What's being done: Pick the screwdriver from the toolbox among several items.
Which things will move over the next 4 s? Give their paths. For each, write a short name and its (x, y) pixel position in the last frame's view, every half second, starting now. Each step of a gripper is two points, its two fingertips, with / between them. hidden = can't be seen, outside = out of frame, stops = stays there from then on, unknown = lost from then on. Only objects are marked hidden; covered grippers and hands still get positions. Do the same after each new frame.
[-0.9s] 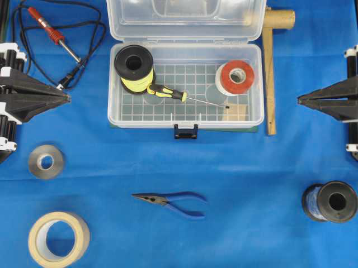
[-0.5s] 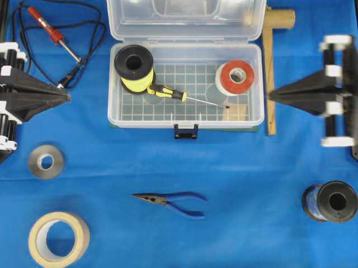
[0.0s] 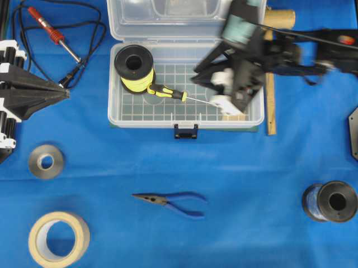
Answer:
yellow and black screwdriver: (185, 97) (185, 97) (186, 97) (190, 98) (190, 137) (184, 166) (177, 176) stops
robot's left gripper: (63, 94)/(63, 98) (62, 92)/(61, 96) (60, 91)/(59, 95) (53, 85)/(53, 90) (54, 79)/(54, 83) (54, 77)/(54, 81) (54, 77)/(54, 81) stops
robot's right gripper: (194, 83)/(200, 68) (166, 96)/(185, 76) (166, 102)/(181, 85) (173, 96)/(182, 86) (182, 114)/(191, 101) (166, 171)/(173, 159) (156, 178)/(162, 166) (158, 177)/(171, 148) (221, 144)/(231, 106)

